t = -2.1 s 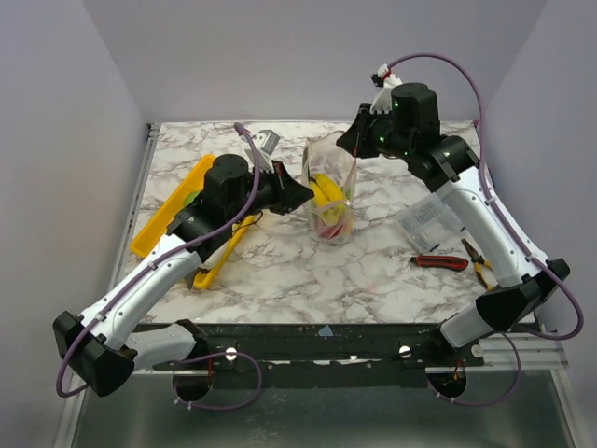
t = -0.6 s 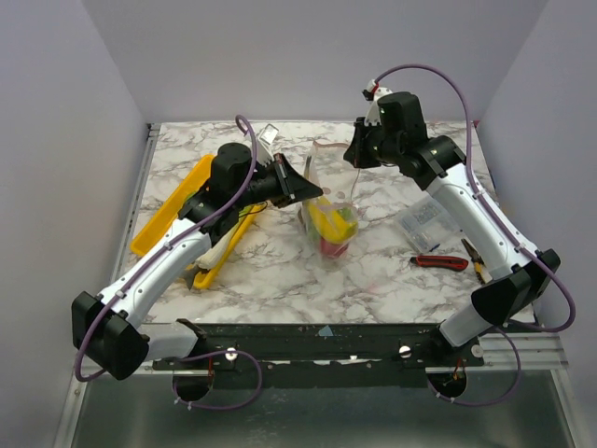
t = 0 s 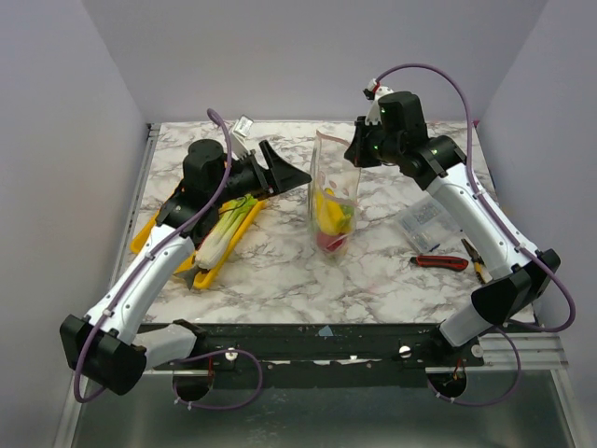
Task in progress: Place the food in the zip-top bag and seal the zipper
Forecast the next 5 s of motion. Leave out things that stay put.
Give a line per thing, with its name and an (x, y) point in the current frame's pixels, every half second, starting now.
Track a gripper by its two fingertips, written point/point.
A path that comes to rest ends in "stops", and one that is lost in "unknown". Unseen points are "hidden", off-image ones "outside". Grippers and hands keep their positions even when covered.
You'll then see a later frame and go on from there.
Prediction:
clear zip-top bag of toy food: (333, 193) (334, 194) (335, 195) (336, 196) (335, 196) (336, 196) (335, 196) (333, 196) (333, 195) (332, 196) (320, 203)
green cabbage: hidden hidden hidden (205, 205) (205, 208) (205, 205) (206, 193) (243, 187) (272, 174) (329, 184) (312, 167)
robot's left gripper: (294, 182)/(310, 176) (233, 186)/(261, 179) (184, 232)/(212, 213) (185, 227)/(208, 205) (191, 220)/(209, 196) (196, 216)/(209, 197) (205, 209)/(209, 202) (241, 194)/(248, 190) (263, 178)/(272, 183) (318, 183)/(326, 192) (303, 171)/(312, 178)
robot's right gripper: (347, 154)/(347, 154) (346, 155)/(347, 155) (345, 155)/(345, 155) (345, 156)/(345, 156) (347, 158)/(347, 158) (346, 159)/(346, 159) (346, 159)/(346, 159) (341, 161)/(341, 161) (339, 162)/(339, 162) (334, 164)/(334, 164) (319, 162)/(319, 162)

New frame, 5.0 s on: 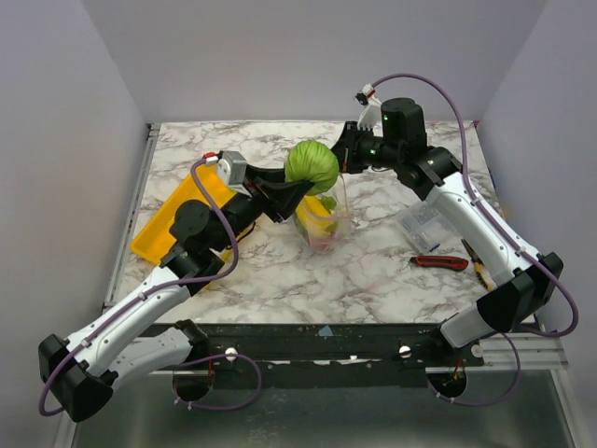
green cabbage: (312, 167) (312, 175) (311, 183) (312, 192) (313, 202) (313, 204) (316, 207) (317, 197) (321, 186) (321, 185) (316, 193)
robot's left gripper: (303, 171)/(311, 178) (301, 183)/(311, 188) (288, 178)/(315, 187) (284, 172)/(316, 181) (275, 176)/(296, 177) (299, 185)/(300, 185) (309, 176)/(317, 177) (293, 186)/(312, 199) (302, 204)/(323, 213) (316, 193)/(319, 194) (299, 189)/(300, 190)
robot's right gripper: (319, 162)/(319, 162) (320, 162)/(320, 162) (321, 163)/(321, 163) (321, 163)/(321, 163) (323, 167)/(323, 167) (318, 172)/(318, 172) (316, 173)/(316, 173) (329, 161)/(329, 161) (338, 155)/(338, 155) (340, 155)/(340, 155) (333, 148)/(352, 150)

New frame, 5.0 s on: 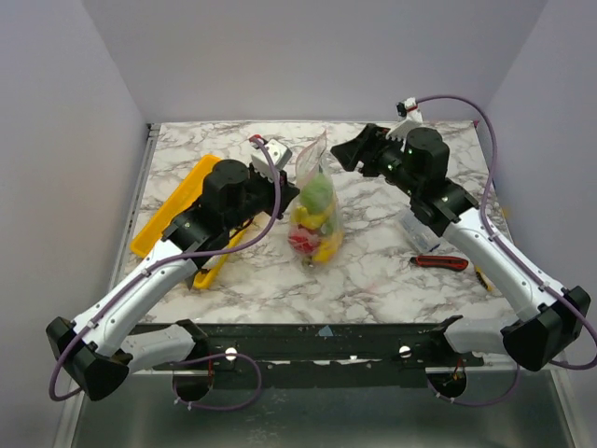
clear zip-top bag of toy food: (315, 204) (309, 227) (305, 241) (303, 245) (302, 251) (305, 249) (314, 237) stops
green cabbage: (316, 193) (317, 212) (316, 228) (316, 231) (317, 233) (321, 235) (328, 235) (330, 236) (328, 236) stops
robot's left gripper: (299, 189)/(300, 190) (304, 209)/(304, 210) (300, 217)/(301, 219) (300, 217)/(300, 219) (298, 218)/(299, 220) (294, 202)/(300, 218) (271, 190)/(285, 208) (284, 194)/(288, 205) (292, 203)/(292, 203) stops
robot's right gripper: (333, 148)/(352, 150) (320, 202)/(324, 167) (319, 222)/(311, 186) (304, 222)/(296, 198) (304, 225)/(299, 212) (304, 215)/(304, 215) (307, 206)/(307, 206) (308, 206)/(308, 206) (302, 205)/(303, 200) (284, 192)/(287, 182) (282, 192)/(282, 191)

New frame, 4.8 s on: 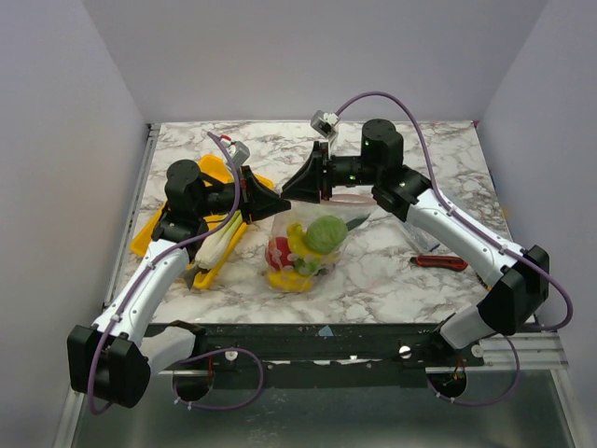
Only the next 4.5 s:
clear zip-top bag of toy food: (312, 240) (312, 240) (304, 235) (294, 231) (285, 229) (291, 224) (302, 212) (310, 202) (315, 200) (319, 198)
green cabbage: (326, 234) (324, 235) (314, 235) (305, 234) (298, 231) (306, 225) (319, 212) (326, 201) (330, 199) (334, 197)
robot's left gripper: (291, 204)/(291, 204) (288, 202)/(288, 202) (275, 194)/(275, 194) (256, 185)/(256, 185) (249, 182)/(249, 182) (260, 182)/(260, 182) (290, 164)/(290, 164) (318, 152)/(318, 151) (284, 138)/(310, 138) (182, 139)/(226, 155)
robot's right gripper: (282, 194)/(283, 189) (285, 193)/(285, 192) (302, 196)/(302, 196) (326, 206)/(326, 206) (340, 211)/(340, 211) (339, 214)/(353, 204) (366, 195)/(392, 188) (376, 195)/(403, 189) (392, 187)/(426, 183) (437, 165)/(477, 167)

